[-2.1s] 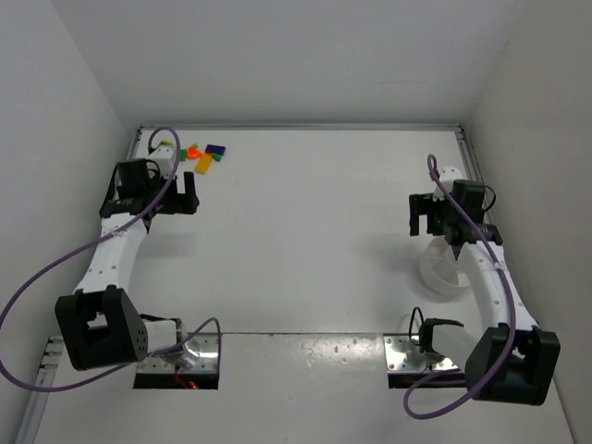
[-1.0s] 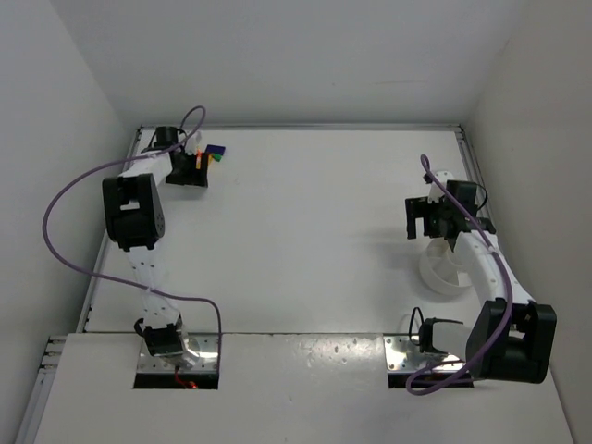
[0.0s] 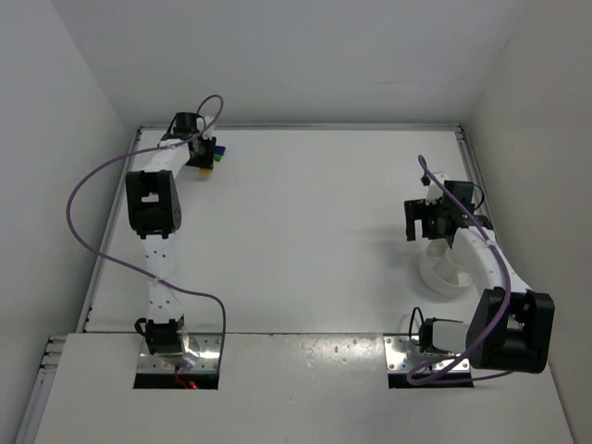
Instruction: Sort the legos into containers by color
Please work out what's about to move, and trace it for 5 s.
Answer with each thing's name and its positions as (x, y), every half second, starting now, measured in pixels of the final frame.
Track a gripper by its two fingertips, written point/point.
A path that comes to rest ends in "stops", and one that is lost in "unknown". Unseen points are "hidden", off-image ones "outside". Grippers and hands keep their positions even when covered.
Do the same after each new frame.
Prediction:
long yellow lego: (205, 165) (238, 183) (276, 202) (316, 213) (330, 219) (338, 224) (339, 224) (347, 216) (368, 201) (438, 240) (438, 244)
robot's left gripper: (201, 167)/(211, 168) (210, 203)/(219, 205) (270, 207)/(276, 215) (312, 215)/(318, 224) (333, 225)/(338, 235) (328, 221)/(334, 231) (329, 221)/(335, 232) (325, 216)/(337, 241) (280, 185)/(301, 210) (228, 184)/(255, 197) (219, 184)/(244, 193)
robot's right gripper: (408, 231)/(438, 227) (399, 205)/(417, 200) (372, 218)/(378, 219) (353, 206)/(357, 210) (341, 209)/(346, 214) (336, 222)/(340, 227) (335, 221)/(338, 225) (337, 220)/(339, 223) (376, 202)/(381, 201) (439, 240)/(447, 238) (439, 244)/(447, 243)

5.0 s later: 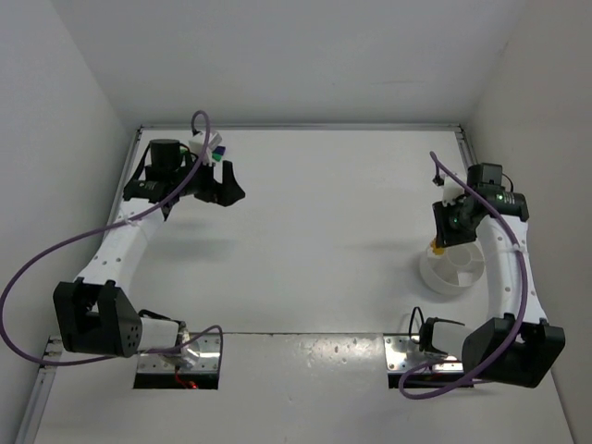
short yellow lego: hidden hidden hidden (169, 159) (169, 159) (169, 159) hidden hidden (171, 160) (175, 173) (205, 197)
robot's left gripper: (219, 184)/(244, 193) (220, 183)/(243, 191) (217, 184)/(241, 191) (206, 184)/(230, 188) (163, 163)/(188, 163) (153, 159)/(176, 160) (154, 172)/(176, 173) (161, 172)/(177, 172) (163, 164)/(180, 164) (169, 167)/(179, 167) (184, 214)/(193, 216)
robot's right gripper: (439, 244)/(447, 243) (440, 242)/(447, 241) (437, 244)/(445, 244) (431, 243)/(451, 242) (426, 226)/(446, 225) (421, 225)/(440, 225) (421, 224)/(440, 224) (420, 225)/(439, 225) (420, 226)/(438, 226) (419, 226)/(436, 226) (403, 230)/(417, 229)

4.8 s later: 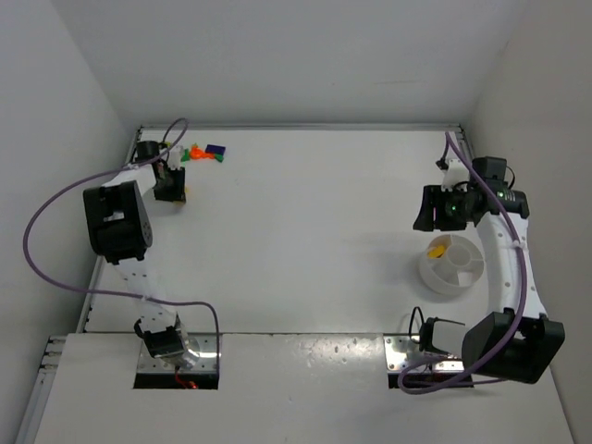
short yellow lego: (181, 195) (233, 200) (308, 215) (356, 230) (363, 229) (367, 229) hidden (420, 231) (450, 236) (448, 238) (445, 243)
robot's left gripper: (175, 200)/(185, 200) (223, 207)/(231, 213) (301, 218)/(306, 228) (346, 228)/(351, 239) (350, 224)/(355, 236) (353, 227)/(358, 239) (336, 221)/(349, 250) (257, 192)/(283, 216) (240, 189)/(267, 207) stops
robot's right gripper: (415, 226)/(431, 225) (385, 234)/(394, 236) (376, 211)/(379, 215) (367, 224)/(370, 231) (363, 225)/(367, 231) (363, 227)/(364, 229) (371, 230)/(373, 231) (427, 227)/(434, 226) (448, 229)/(456, 227) (446, 231)/(454, 229) (442, 236)/(449, 235)

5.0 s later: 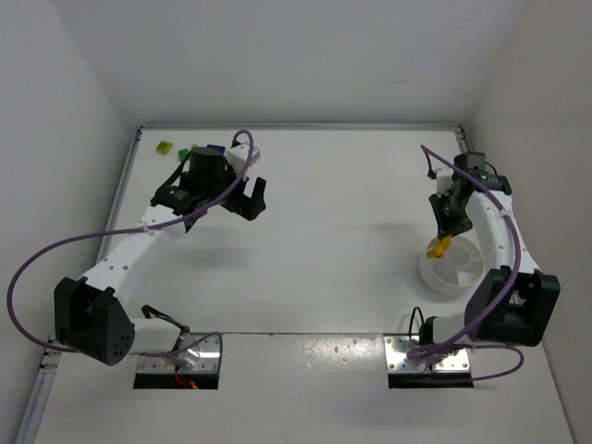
robot's left gripper: (239, 189)/(264, 206) (226, 182)/(253, 195) (186, 152)/(217, 157) (165, 135)/(192, 135) (150, 138)/(175, 136) (146, 148)/(172, 145) (149, 153)/(173, 150) (153, 148)/(176, 148) (167, 146)/(182, 148) (172, 150)/(181, 151) (165, 164)/(174, 165)
robot's right gripper: (442, 236)/(449, 235) (431, 231)/(448, 227) (409, 205)/(425, 203) (397, 211)/(411, 210) (396, 215)/(410, 214) (396, 216)/(410, 215) (395, 217)/(409, 216) (394, 218)/(409, 218) stops

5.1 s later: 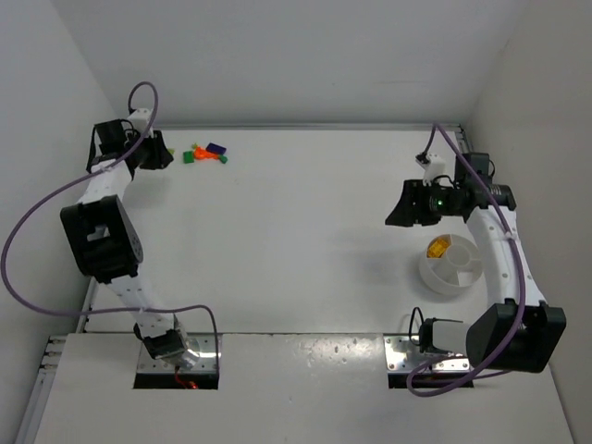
lime square lego: (167, 153) (272, 208) (312, 216) (335, 227) (340, 232) (347, 230) (414, 247) (446, 264) stops
robot's left gripper: (165, 157)/(174, 158) (269, 209)/(274, 215) (313, 213)/(319, 222) (329, 222)/(334, 232) (335, 230)/(340, 240) (312, 206)/(326, 232) (265, 184)/(283, 204) (247, 185)/(265, 201) (243, 192)/(259, 207) (239, 190)/(255, 204) (235, 190)/(251, 203)
robot's right gripper: (387, 221)/(401, 219) (365, 214)/(371, 219) (348, 220)/(350, 228) (338, 224)/(339, 233) (335, 227)/(335, 230) (347, 222)/(348, 222) (408, 238)/(413, 235) (447, 261)/(453, 257) (445, 261)/(451, 257) (444, 259)/(450, 256) (443, 255)/(453, 249)

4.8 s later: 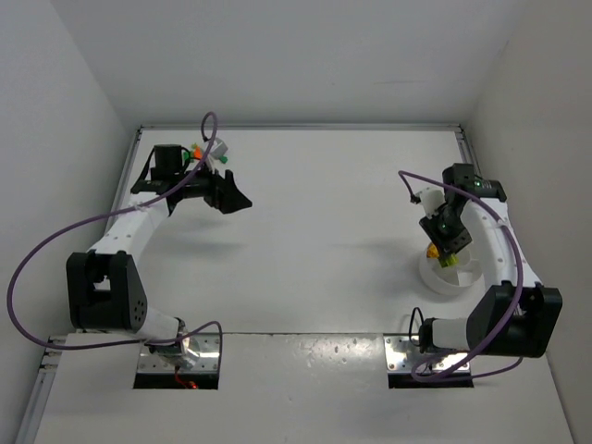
lime square lego: (448, 260) (447, 279) stops
tiny lime lego: (194, 146) hidden (194, 146) (194, 146) (194, 146) (194, 146) hidden hidden hidden hidden (245, 172)
robot's left gripper: (236, 190)/(251, 203) (227, 185)/(246, 195) (189, 118)/(214, 119) (183, 136)/(204, 131) (187, 137)/(201, 132) (187, 139)/(200, 134) (187, 147)/(200, 142) (189, 147)/(197, 144) (192, 147)/(196, 146) (197, 134)/(202, 134) (242, 172)/(243, 173)
robot's right gripper: (444, 258)/(452, 253) (442, 251)/(452, 245) (436, 232)/(447, 227) (434, 232)/(445, 227) (432, 233)/(443, 228) (431, 236)/(441, 231) (430, 236)/(441, 231) (430, 236)/(441, 231) (430, 236)/(441, 231) (421, 235)/(431, 231) (399, 241)/(406, 234)

